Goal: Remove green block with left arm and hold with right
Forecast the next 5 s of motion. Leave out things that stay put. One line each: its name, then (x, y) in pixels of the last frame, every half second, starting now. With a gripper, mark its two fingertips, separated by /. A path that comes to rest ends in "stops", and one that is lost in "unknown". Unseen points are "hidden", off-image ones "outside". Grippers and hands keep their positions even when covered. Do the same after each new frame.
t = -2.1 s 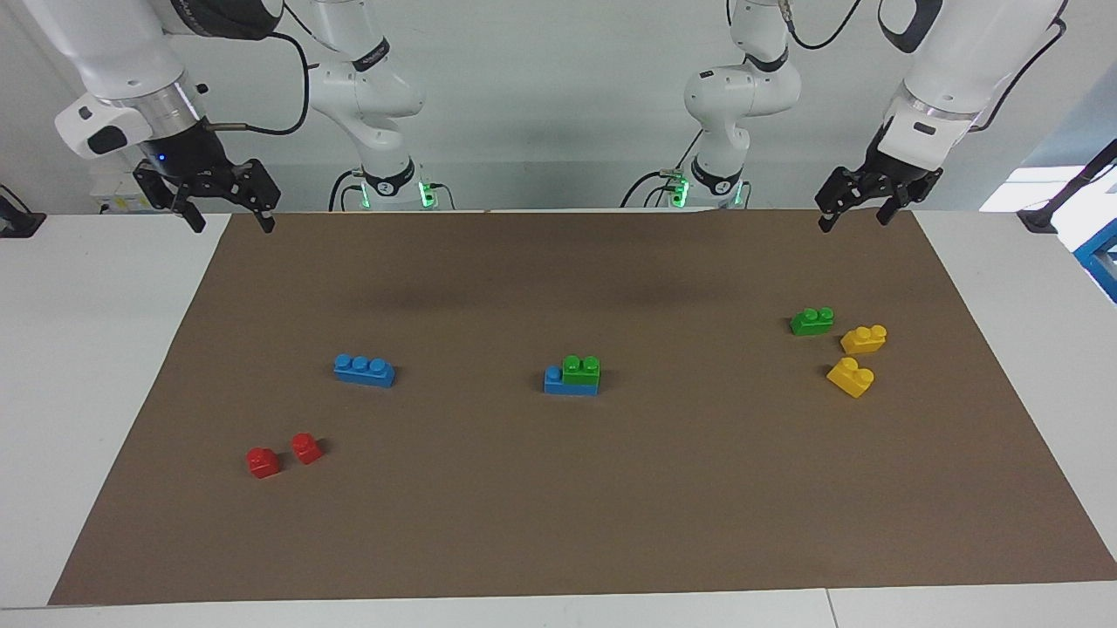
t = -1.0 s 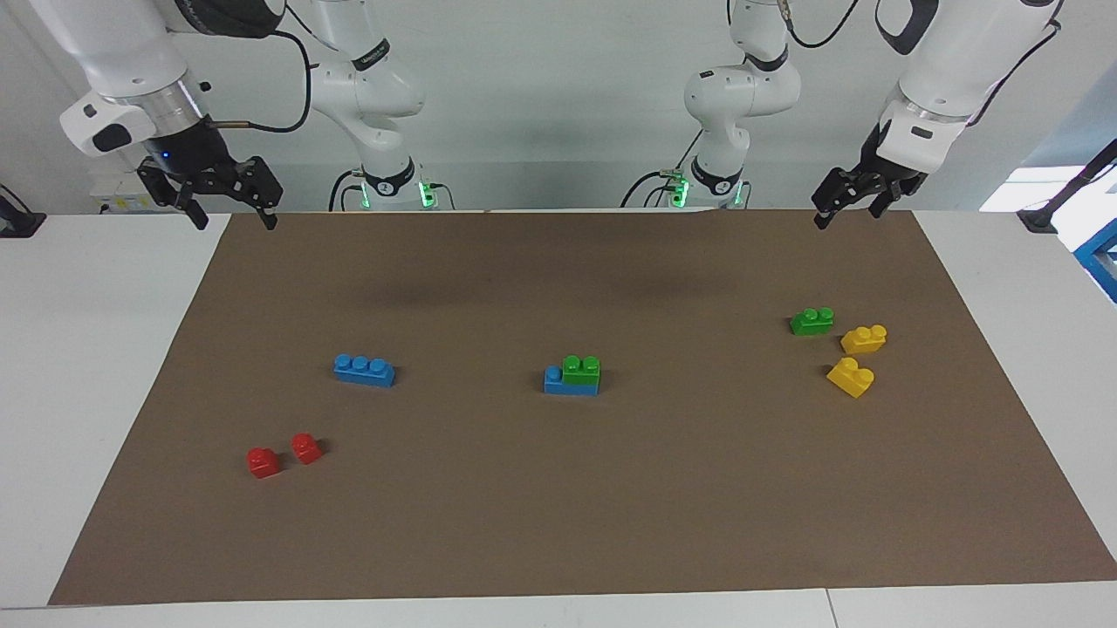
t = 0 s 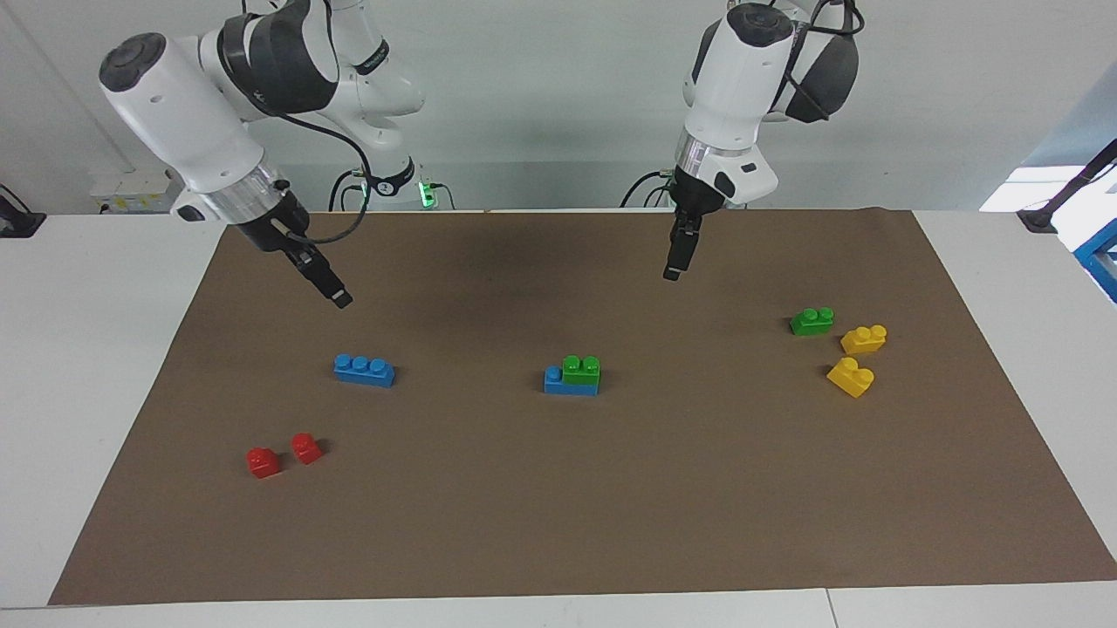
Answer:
robot's left gripper: (673, 277)/(677, 240) (636, 319)/(638, 278) (613, 350)/(609, 307) (600, 377)/(594, 334) (591, 386)/(584, 345) (590, 387)/(583, 347) (590, 388)/(582, 348) (591, 388)/(582, 348) (591, 389)/(583, 349) (590, 387)/(584, 356) (588, 380)/(585, 366)
robot's right gripper: (320, 273)/(345, 302) (400, 313)/(411, 352) (472, 339)/(468, 384) (519, 355)/(515, 399) (540, 343)/(541, 386) (548, 355)/(546, 397) (548, 364)/(546, 405) (560, 367)/(559, 404) (566, 378)/(569, 392) stops

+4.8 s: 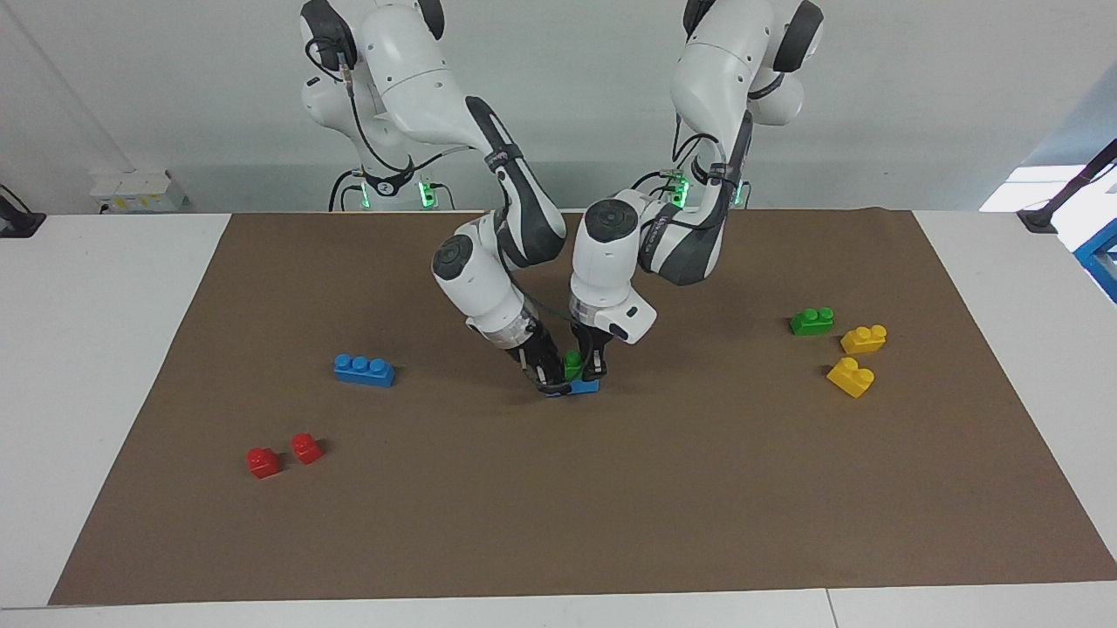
green block: (581, 365) (591, 354) (648, 332) (723, 345) (771, 353) stops
long blue block: (571, 380) (570, 380) (549, 380) (447, 380) (391, 391) (395, 415) (390, 430) stops
robot's left gripper: (588, 381)/(585, 366) (597, 373)/(594, 358) (663, 351)/(661, 335) (751, 373)/(755, 358) (777, 370)/(785, 358) (773, 376)/(782, 365) (770, 378)/(784, 363) (780, 375)/(806, 347) (832, 326)/(875, 304) (842, 260)/(896, 246) (838, 241)/(894, 233)
robot's right gripper: (565, 378)/(568, 392) (565, 380)/(567, 394) (543, 381)/(546, 396) (399, 374)/(402, 390) (382, 390)/(386, 406) (386, 419)/(389, 435) (383, 431)/(385, 447) (378, 430)/(380, 446) (377, 415)/(384, 454) (359, 397)/(370, 438) (325, 362)/(354, 391)

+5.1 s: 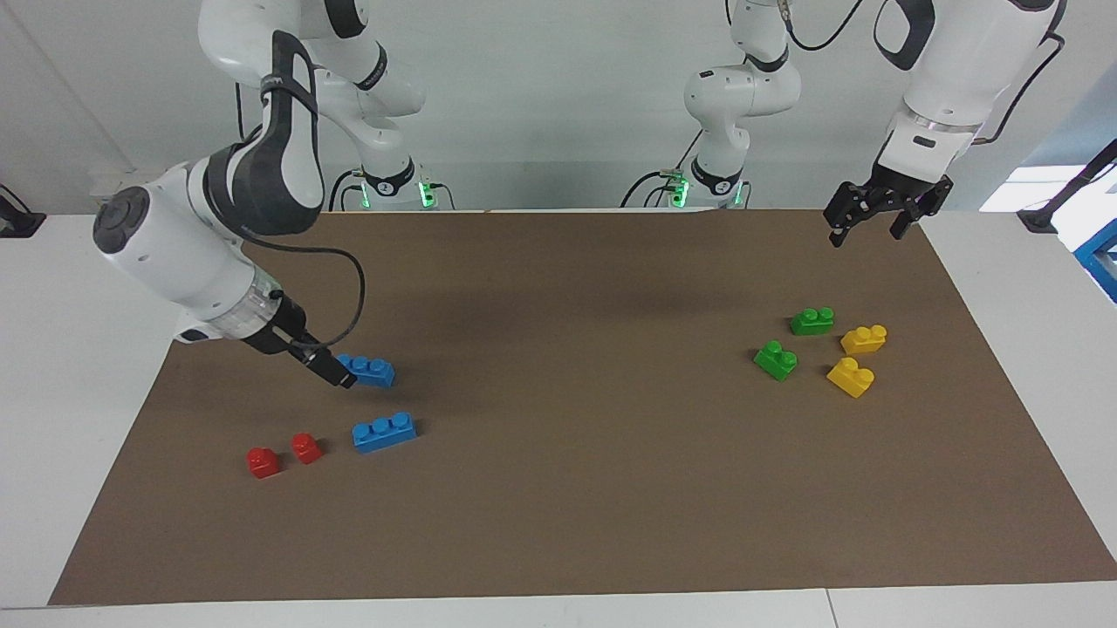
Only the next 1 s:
robot's right gripper: (320, 354)/(351, 382) (269, 272)/(322, 280) (242, 195)/(306, 196)

